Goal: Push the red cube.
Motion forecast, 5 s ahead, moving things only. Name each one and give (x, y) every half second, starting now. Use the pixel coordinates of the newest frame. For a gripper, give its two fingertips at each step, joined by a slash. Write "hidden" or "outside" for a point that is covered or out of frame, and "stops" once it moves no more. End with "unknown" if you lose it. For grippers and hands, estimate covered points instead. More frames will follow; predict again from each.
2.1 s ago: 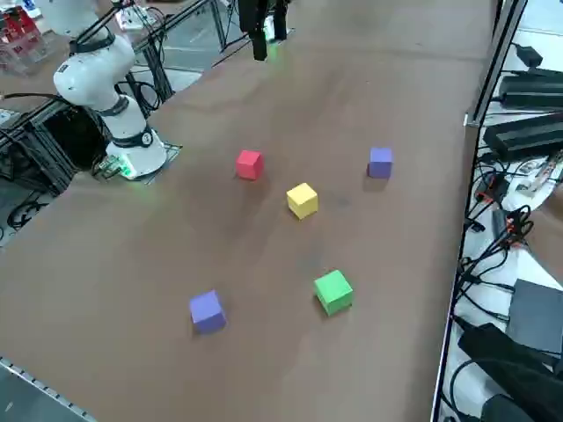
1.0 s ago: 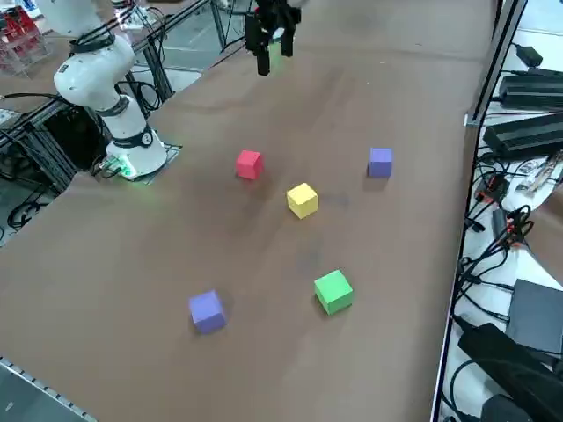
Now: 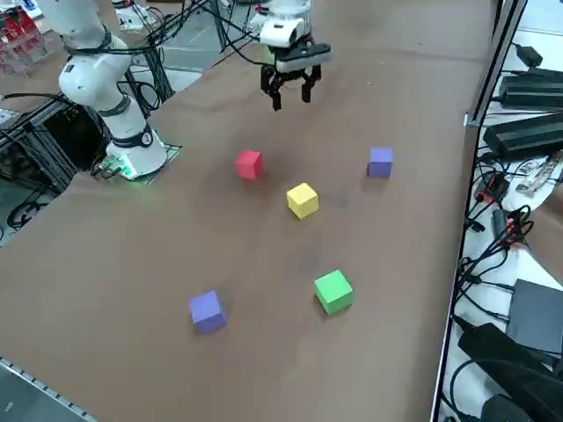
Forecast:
red cube: (249, 164) (249, 164) (249, 164) (249, 164) (249, 164) (249, 164) (249, 164) (249, 164) (247, 169) (244, 174) (242, 178)
gripper: (276, 111)/(306, 103) (271, 121)/(298, 120) (264, 130)/(289, 132) (257, 139)/(279, 142) (254, 144)/(274, 148) (251, 150)/(270, 154) (250, 154)/(266, 158) (250, 157)/(265, 161) (249, 162)/(263, 166) (247, 165)/(261, 170) (243, 175)/(257, 180)

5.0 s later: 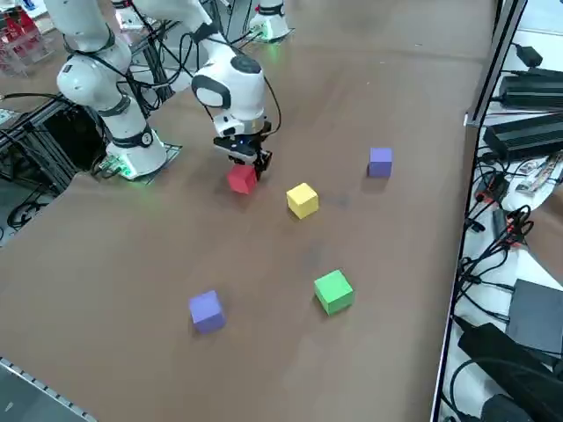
red cube: (242, 178) (232, 191) (223, 204) (211, 215) (199, 225) (187, 234) (176, 242) (170, 248) (163, 255) (160, 263) (155, 270)
gripper: (243, 175)/(257, 180) (235, 186)/(249, 192) (225, 198)/(239, 205) (214, 208)/(228, 215) (202, 217)/(216, 224) (189, 225)/(205, 231) (177, 232)/(192, 238) (169, 238)/(185, 244) (161, 244)/(178, 250) (159, 249)/(175, 255) (156, 259)/(173, 264)

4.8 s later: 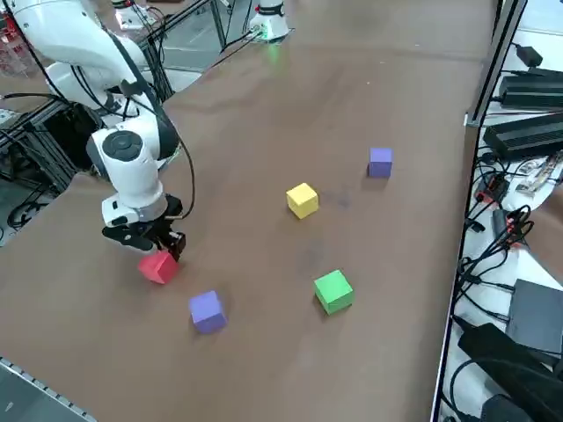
red cube: (158, 266) (152, 273) (149, 276) stops
gripper: (158, 254)/(174, 260) (151, 263)/(168, 268) (149, 264)/(167, 270) (149, 243)/(181, 252) (177, 203)/(213, 206) (209, 178)/(247, 171) (238, 150)/(269, 136) (253, 116)/(278, 96) (259, 88)/(280, 68) (241, 66)/(260, 46) (246, 62)/(264, 42)

